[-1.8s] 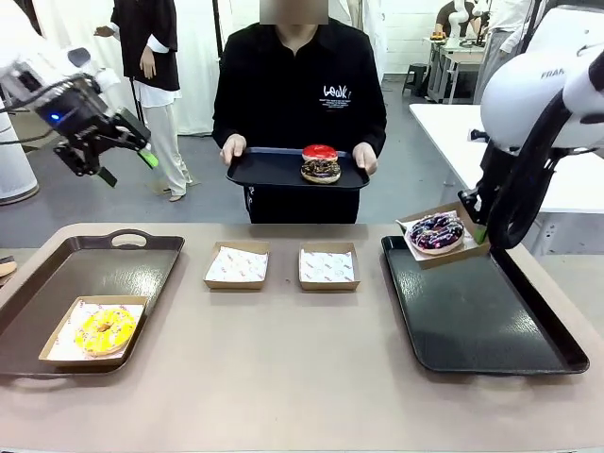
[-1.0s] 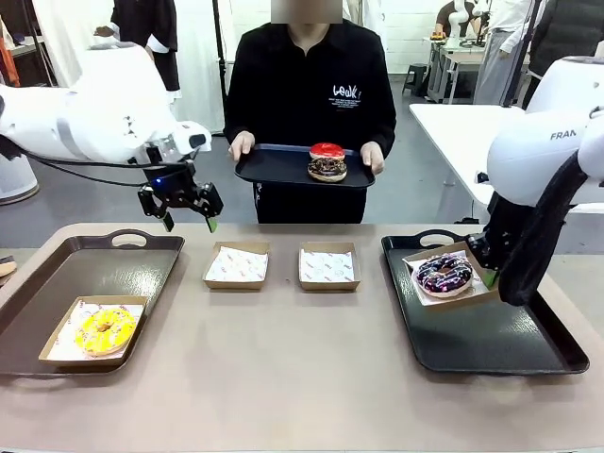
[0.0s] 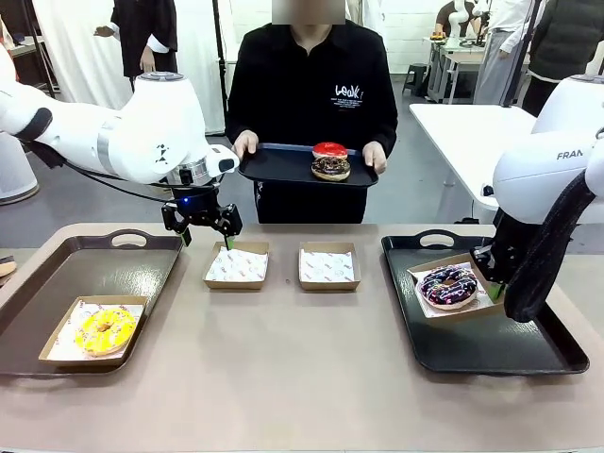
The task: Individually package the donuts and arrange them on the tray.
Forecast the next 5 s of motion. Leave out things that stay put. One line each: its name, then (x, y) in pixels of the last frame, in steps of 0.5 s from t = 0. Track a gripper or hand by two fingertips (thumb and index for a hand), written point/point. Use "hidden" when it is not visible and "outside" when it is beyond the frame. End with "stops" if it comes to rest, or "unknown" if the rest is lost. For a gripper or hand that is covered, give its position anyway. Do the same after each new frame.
dark donut with white drizzle: (449, 288) (449, 288) (453, 290) (457, 292) (462, 293) (461, 302) (460, 308) (460, 309) (460, 312) (462, 316) (464, 319)
paper-lined cardboard box: (456, 289) (456, 289) (460, 290) (464, 292) (468, 293) (467, 302) (467, 308) (466, 309) (467, 312) (468, 317) (470, 321)
robot's left gripper: (229, 247)/(190, 244) (229, 247)/(190, 244) (226, 246)/(185, 245) (221, 242)/(180, 244) (222, 242)/(182, 244) (221, 241)/(182, 244) (221, 240)/(182, 244) (224, 246)/(185, 248) (228, 255)/(189, 254) (227, 259)/(189, 257) (214, 264)/(204, 264)
robot's right gripper: (496, 295)/(495, 295) (496, 295)/(495, 295) (492, 289)/(492, 289) (493, 293)/(493, 293) (508, 298)/(508, 298) (508, 308)/(508, 308) (507, 310)/(506, 310) (506, 312)/(506, 312) (506, 314)/(505, 314) (510, 316)/(502, 316) (517, 317)/(496, 318)

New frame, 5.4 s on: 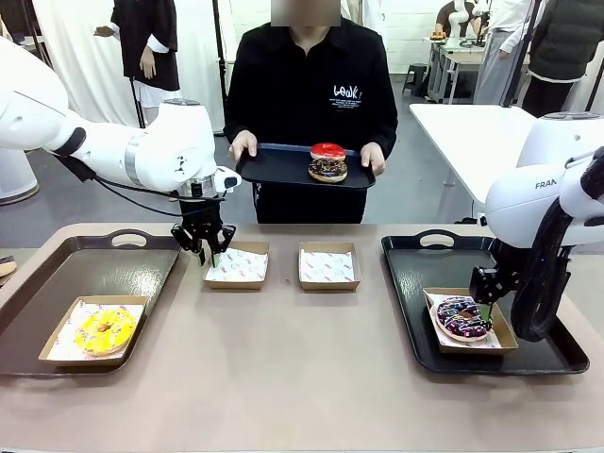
paper-lined cardboard box: (238, 265) (235, 266) (241, 250) (248, 234) (255, 210) (257, 193) stops
chocolate sprinkle donut: (327, 170) (329, 170) (326, 169) (323, 167) (323, 167) (322, 169) (319, 157) (283, 173) (263, 188) (262, 193) (262, 193)
small black serving tray: (306, 165) (308, 165) (305, 165) (302, 164) (301, 166) (301, 168) (302, 167) (304, 164) (304, 164) (302, 166) (293, 168)
hand on the left: (253, 155)/(237, 161) (254, 155)/(238, 161) (255, 144)/(241, 154) (256, 133)/(245, 146) (309, 152)/(319, 152) (322, 178)/(338, 176) (320, 166)/(337, 165) (271, 177)/(287, 182) (245, 183)/(259, 191) (242, 168)/(244, 176) outside
hand on the right: (365, 165)/(376, 174) (368, 166)/(377, 175) (365, 167)/(375, 175) (361, 169)/(372, 175) (361, 169)/(372, 176) (361, 170)/(372, 176) (361, 170)/(372, 176) (363, 169)/(374, 175) (363, 168)/(375, 174) (360, 168)/(372, 174) (352, 170)/(364, 175)
robot's left gripper: (216, 265)/(201, 264) (209, 265)/(209, 265) (210, 260)/(210, 260) (219, 230)/(219, 230) (225, 203)/(225, 203) (226, 183)/(225, 183) stops
robot's right gripper: (528, 316)/(487, 317) (533, 314)/(483, 315) (545, 302)/(495, 297) (593, 299)/(565, 266) (601, 270)/(591, 231) outside outside stops

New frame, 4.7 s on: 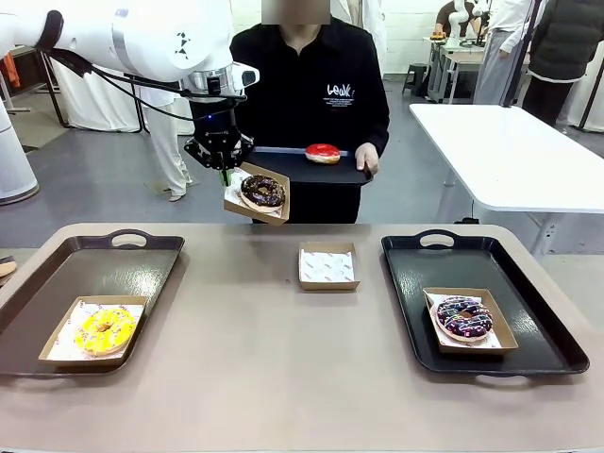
paper-lined cardboard box: (257, 193) (257, 193) (257, 193) (254, 193) (196, 199) (139, 206) (119, 220) (119, 227) (116, 230) (116, 232) (113, 235)
chocolate sprinkle donut: (262, 193) (262, 193) (262, 193) (260, 193) (204, 200) (149, 208) (129, 223) (128, 230) (126, 234) (126, 236) (122, 238)
red glazed donut: (323, 154) (313, 156) (310, 158) (313, 157) (318, 155) (324, 152) stops
small black serving tray: (301, 167) (290, 169) (288, 171) (292, 170) (297, 167) (303, 165) stops
hand on the right: (360, 169)/(371, 174) (350, 171)/(361, 176) (348, 172)/(359, 176) (351, 172)/(362, 175) (356, 170)/(367, 173) stops
robot's left gripper: (227, 182)/(226, 183) (227, 182)/(226, 183) (227, 182)/(226, 183) (224, 181)/(223, 181) (162, 175)/(162, 175) (102, 189)/(101, 189) (78, 215)/(77, 215) (86, 218)/(86, 218) (84, 220)/(83, 220) (84, 221)/(84, 221) (80, 224)/(80, 224)
robot's right gripper: outside outside outside (602, 252)/(601, 215) (541, 181)/(518, 149) (481, 187)/(442, 171) (431, 218)/(389, 213) (425, 222)/(384, 217) (426, 222)/(384, 218) (424, 222)/(381, 217) (388, 219)/(344, 213)

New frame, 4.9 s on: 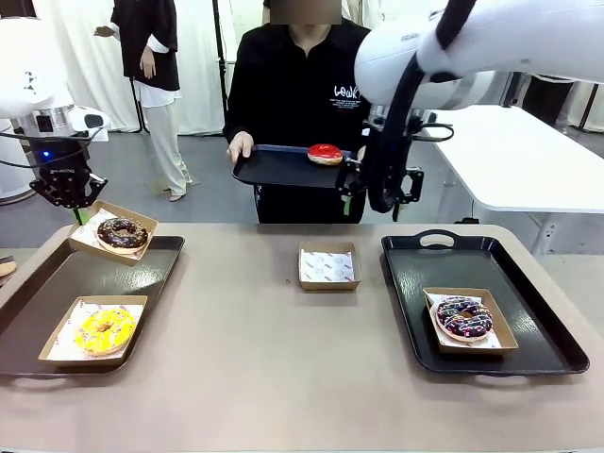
paper-lined cardboard box: (113, 233) (113, 244) (115, 250) (116, 254) (114, 249) (112, 249) (111, 253) (112, 253) (110, 251) (110, 253) (109, 257)
chocolate sprinkle donut: (122, 236) (122, 246) (124, 252) (125, 257) (123, 251) (121, 251) (119, 255) (120, 254) (119, 253) (119, 254) (117, 258)
robot's left gripper: (82, 224)/(82, 224) (80, 231)/(80, 231) (87, 243)/(87, 243) (87, 244)/(87, 244) (85, 240)/(85, 240) (82, 242)/(82, 242) (78, 246)/(78, 246) (82, 248)/(82, 248) (81, 244)/(80, 244) (89, 245)/(72, 246) (93, 244)/(67, 244)
robot's right gripper: (394, 220)/(350, 213) (373, 222)/(334, 218) (373, 236)/(335, 233) (374, 236)/(335, 233) (366, 244)/(328, 240) (369, 254)/(331, 248) (374, 262)/(336, 257) (377, 263)/(338, 259) (379, 265)/(340, 261) (375, 269)/(345, 266) (363, 271)/(355, 270)

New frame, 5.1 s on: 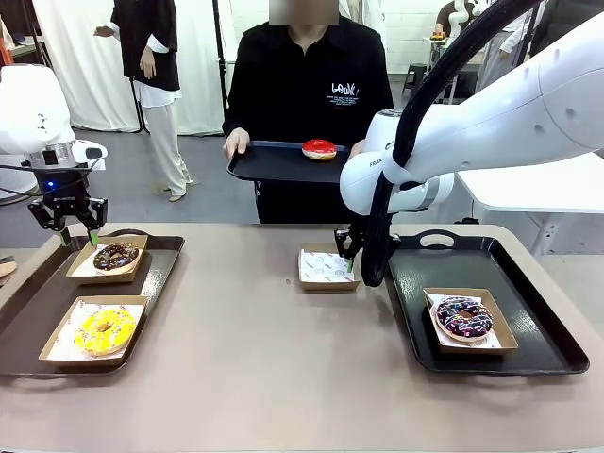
paper-lined cardboard box: (328, 266) (332, 266) (333, 264) (339, 235) (337, 200) (325, 193) (321, 188) stops
red glazed donut: (320, 150) (320, 150) (321, 150) (320, 150) (322, 150) (322, 152) (318, 149) (315, 153) (317, 178) (314, 186) (315, 185)
small black serving tray: (298, 162) (298, 163) (299, 163) (297, 163) (299, 163) (300, 166) (299, 168) (299, 167) (299, 167) (294, 168) (283, 172)
hand on the left: (241, 152)/(230, 159) (241, 153)/(231, 159) (243, 153)/(231, 159) (240, 152)/(230, 159) (229, 142)/(226, 159) (306, 152)/(321, 145) (307, 156)/(324, 156) (299, 159)/(317, 159) (296, 184)/(312, 180) (274, 170)/(282, 170) (231, 164)/(216, 175)
robot's left gripper: (98, 241)/(60, 242) (98, 241)/(57, 241) (99, 239)/(58, 241) (59, 218)/(29, 243) outside outside stops
robot's right gripper: (369, 271)/(349, 269) (360, 270)/(359, 270) (362, 268)/(361, 268) (368, 238)/(368, 238) (370, 200)/(369, 199) (356, 190)/(356, 190) (352, 183)/(352, 183) stops

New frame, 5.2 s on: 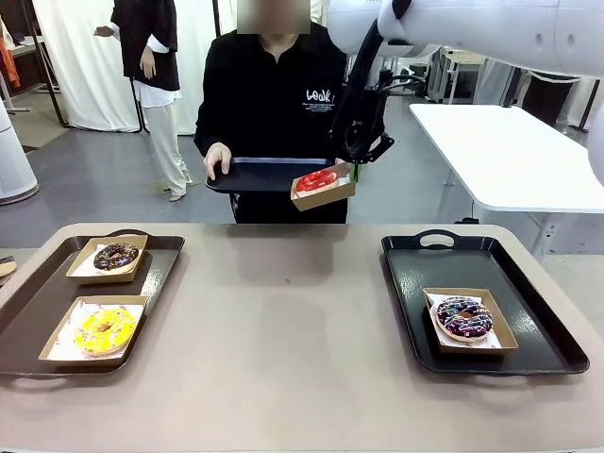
paper-lined cardboard box: (323, 187) (392, 176) (412, 212) (423, 234) (423, 237) (427, 246) (430, 255) (432, 261) stops
red glazed donut: (317, 184) (380, 175) (400, 211) (412, 233) (412, 236) (416, 244) (420, 253) (423, 258) stops
small black serving tray: (277, 176) (274, 177) (295, 176) (329, 168) (378, 155) (407, 148) (436, 142) (462, 144) (486, 156) (505, 165) (508, 166)
hand on the left: (226, 172)/(212, 179) (221, 174)/(210, 182) (240, 174)/(234, 183) (280, 172)/(275, 181) (336, 168)/(327, 174) outside outside outside outside (522, 180)/(533, 188) (522, 181)/(534, 189)
hand on the right: (339, 169)/(350, 177) (336, 175)/(345, 182) (354, 168)/(363, 174) (379, 156)/(387, 160) (410, 137)/(415, 140) (423, 129)/(423, 132) (436, 122)/(431, 125) (444, 117)/(436, 120) outside outside outside
robot's right gripper: (355, 180)/(354, 180) (423, 167)/(423, 167) (459, 209)/(459, 209) (452, 233)/(452, 233) (453, 232)/(452, 232) (458, 236)/(458, 236) (467, 254)/(467, 254) (471, 260)/(454, 259) (473, 254)/(452, 253) (486, 250)/(447, 246) (528, 238)/(496, 217)

